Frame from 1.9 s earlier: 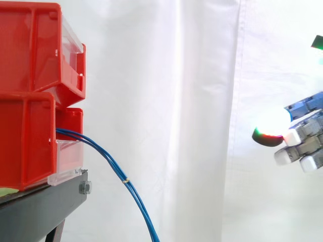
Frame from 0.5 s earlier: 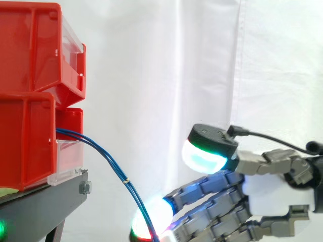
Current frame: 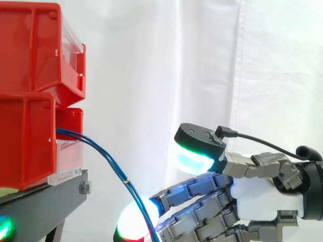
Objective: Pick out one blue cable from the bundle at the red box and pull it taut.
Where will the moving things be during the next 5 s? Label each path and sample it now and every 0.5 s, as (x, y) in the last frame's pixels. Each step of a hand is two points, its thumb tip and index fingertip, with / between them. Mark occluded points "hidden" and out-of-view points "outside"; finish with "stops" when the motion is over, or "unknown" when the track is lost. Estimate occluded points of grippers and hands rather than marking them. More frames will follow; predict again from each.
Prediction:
blue cable with marker band: (118, 168) (118, 168) (118, 168) (118, 168) (119, 168) (124, 166) (128, 164) (133, 162) (138, 160) (142, 156) (147, 151)
blue cable: (116, 171) (116, 171) (116, 171) (116, 171) (117, 171) (121, 169) (126, 168) (130, 166) (135, 163) (139, 160) (144, 155)
blue cable: (117, 170) (117, 170) (117, 170) (117, 170) (118, 170) (123, 168) (127, 166) (132, 164) (136, 162) (141, 159) (145, 154)
robot hand with glowing fingertips: (183, 158)/(134, 218) (179, 162)/(127, 221) (175, 168)/(124, 223) (171, 175)/(121, 226) (167, 181)/(120, 226) (167, 181)/(125, 219) (167, 182)/(129, 212) (166, 184)/(134, 208) (170, 178)/(140, 205) (176, 169)/(147, 202) (179, 186)/(155, 195)

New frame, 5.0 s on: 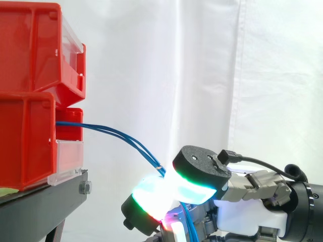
blue cable with marker band: (147, 151) (147, 151) (150, 153) (152, 154) (156, 152) (167, 139) (176, 128) stops
blue cable: (144, 155) (144, 155) (146, 158) (149, 159) (152, 157) (164, 143) (174, 130) stops
blue cable: (145, 154) (146, 154) (148, 156) (151, 157) (154, 156) (166, 142) (176, 130) stops
robot hand with glowing fingertips: (179, 186)/(155, 195) (175, 166)/(155, 194) (177, 172)/(158, 195) (180, 175)/(162, 194) (183, 172)/(165, 192) (200, 157)/(182, 176) (209, 139)/(188, 158) (202, 125)/(188, 153) (196, 127)/(188, 153) (198, 129)/(188, 154) (194, 120)/(188, 153)

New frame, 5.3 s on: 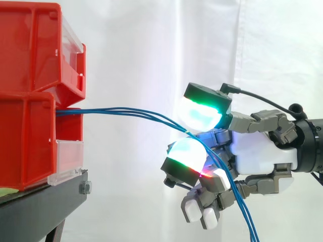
blue cable: (175, 127) (177, 132) (174, 129) (176, 134) (175, 137) (146, 151) (140, 156) (140, 156) (138, 158) (136, 159) (132, 162)
blue cable: (177, 127) (180, 131) (177, 127) (180, 124) (181, 124) (180, 124) (181, 125) (180, 128) (173, 138) (163, 148) (147, 158)
robot hand with glowing fingertips: (192, 114)/(188, 152) (195, 126)/(189, 152) (203, 132)/(189, 150) (213, 142)/(189, 146) (216, 140)/(189, 144) (201, 120)/(188, 144) (193, 116)/(188, 144) (194, 122)/(188, 146) (201, 128)/(189, 146) (208, 135)/(189, 145) (212, 134)/(189, 144)

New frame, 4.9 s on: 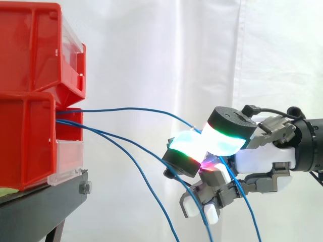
blue cable with marker band: (182, 120) (180, 120) (181, 122) (184, 124) (188, 121) (199, 127) (206, 131) (196, 126) (203, 121) stops
blue cable: (134, 161) (128, 163) (128, 164) (128, 164) (128, 164) (131, 161) (135, 157) (145, 147) stops
blue cable: (156, 157) (130, 162) (129, 163) (129, 163) (130, 163) (133, 160) (137, 156) (146, 147) stops
robot hand with glowing fingertips: (214, 140)/(189, 144) (202, 118)/(187, 143) (196, 115)/(187, 143) (196, 119)/(188, 141) (199, 115)/(191, 136) (219, 123)/(213, 144) (242, 127)/(237, 149) (278, 117)/(272, 139) (266, 113)/(261, 133) stops

